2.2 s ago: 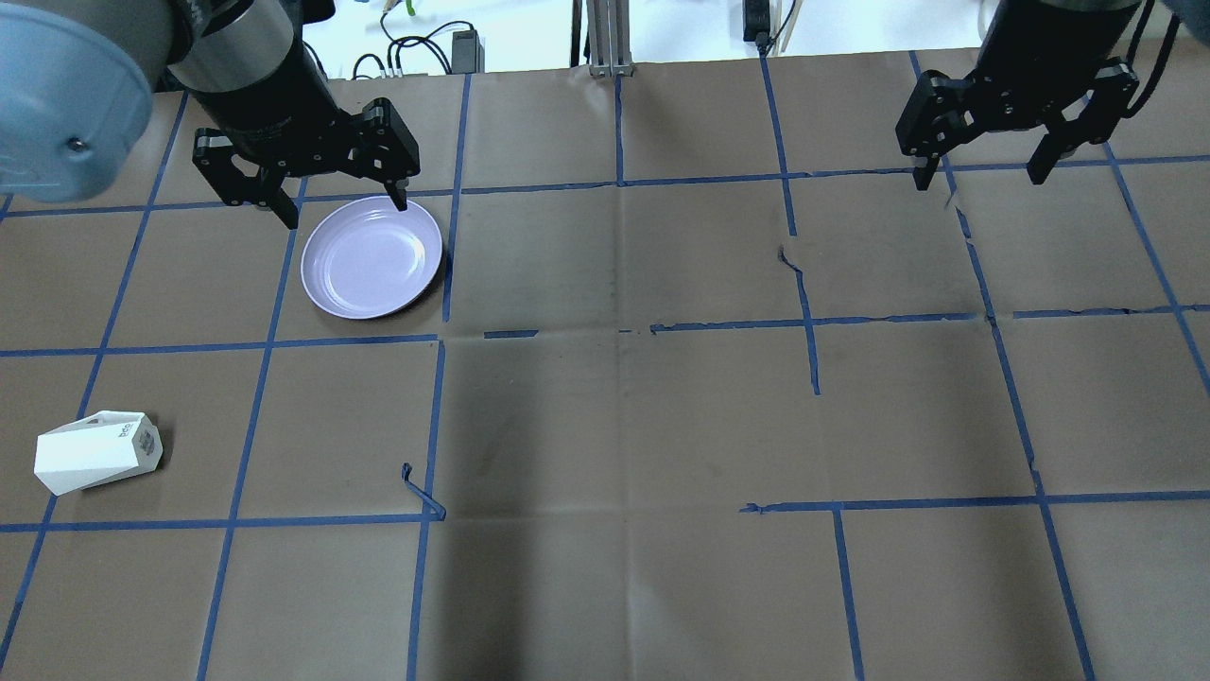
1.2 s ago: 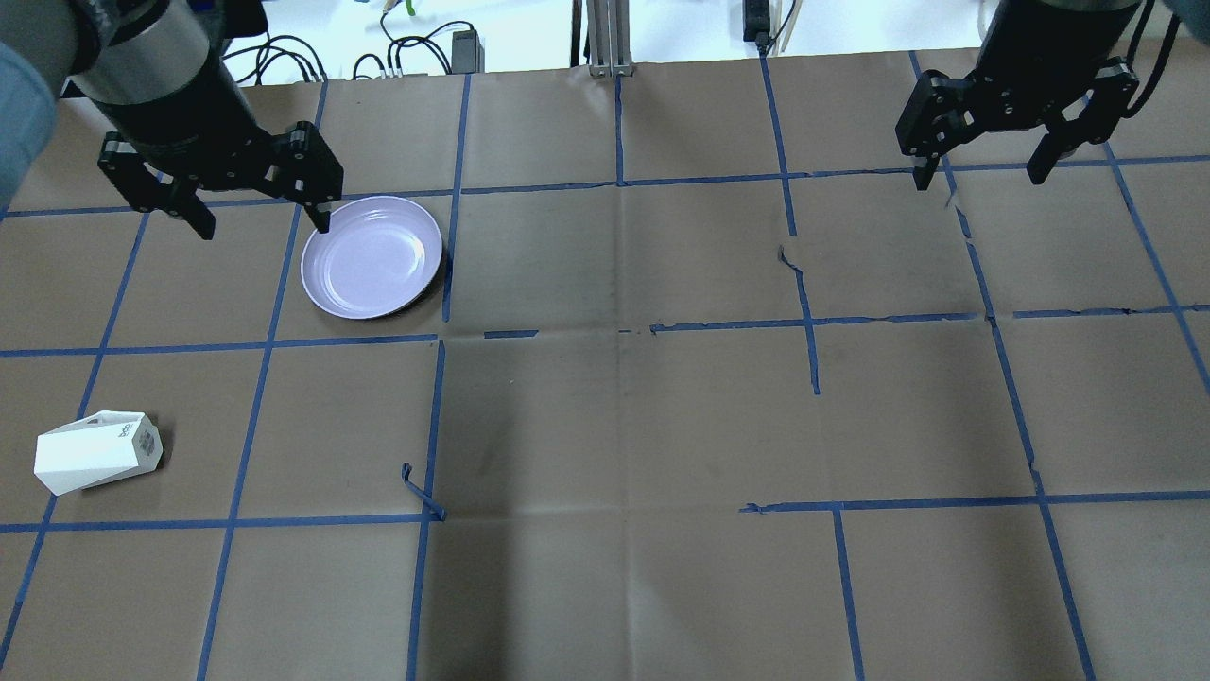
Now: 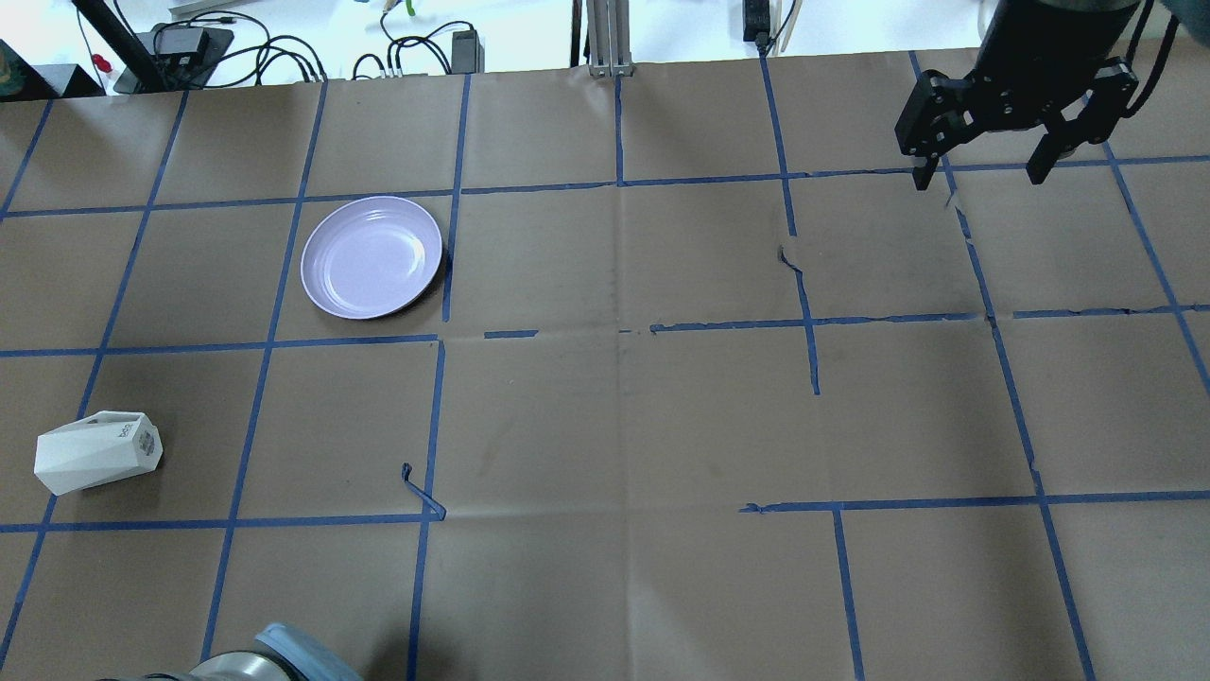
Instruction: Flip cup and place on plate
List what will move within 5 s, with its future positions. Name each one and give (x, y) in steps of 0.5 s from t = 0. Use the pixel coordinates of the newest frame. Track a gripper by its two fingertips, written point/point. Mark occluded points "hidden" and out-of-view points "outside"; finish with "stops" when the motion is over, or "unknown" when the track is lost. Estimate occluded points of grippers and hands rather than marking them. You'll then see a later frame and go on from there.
white faceted cup: (96, 452) (96, 452) (96, 452) (96, 452) (96, 452) (96, 452) (96, 454) (89, 446) (59, 416) (26, 338) (99, 256)
robot's left gripper: outside outside outside (2, 481)/outside (39, 483)/(1, 457) (52, 469)/(9, 442) (52, 458)/(32, 447) (43, 451)/(41, 450) outside outside (29, 232)/(29, 229)

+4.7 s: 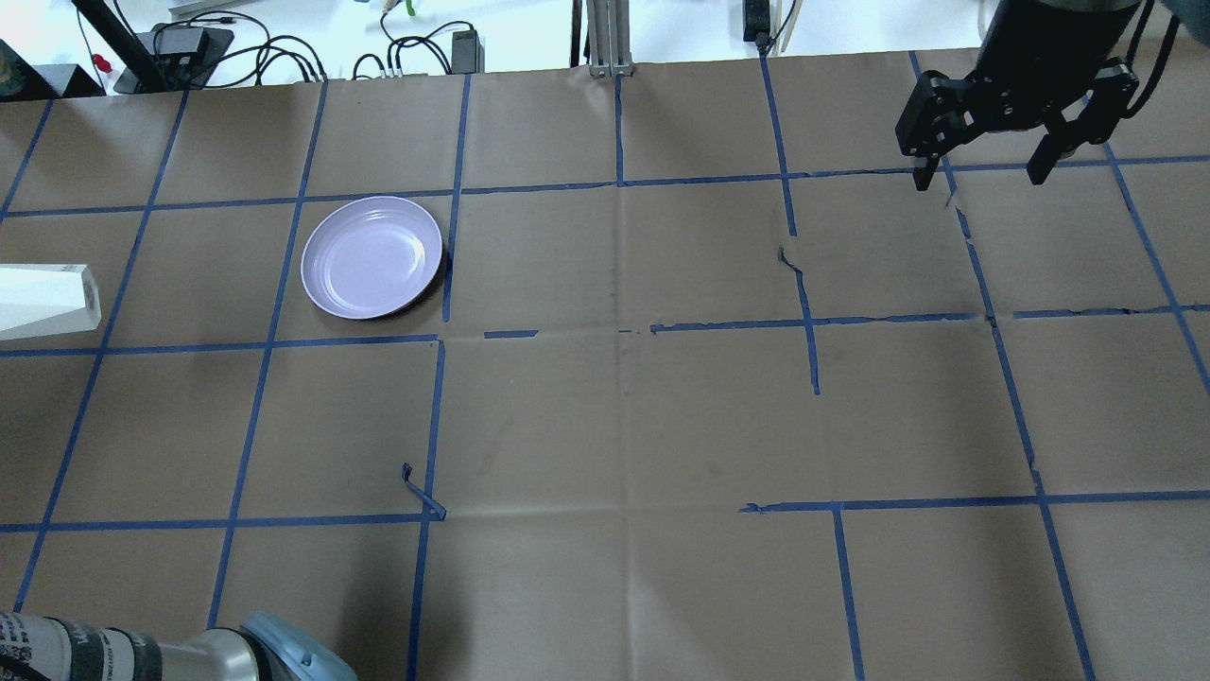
white faceted cup: (38, 301) (155, 215) (265, 170) (302, 198) (334, 232) (352, 249) (362, 255) (366, 253) stops
robot's left gripper: outside (116, 192)/(117, 190) (270, 147)/(272, 146) (321, 166)/(324, 166) (346, 219)/(348, 219) (374, 236)/(376, 236) (359, 234)/(376, 236) (316, 202)/(380, 207) (298, 193)/(384, 191) (337, 223)/(433, 218) (334, 239)/(432, 232)

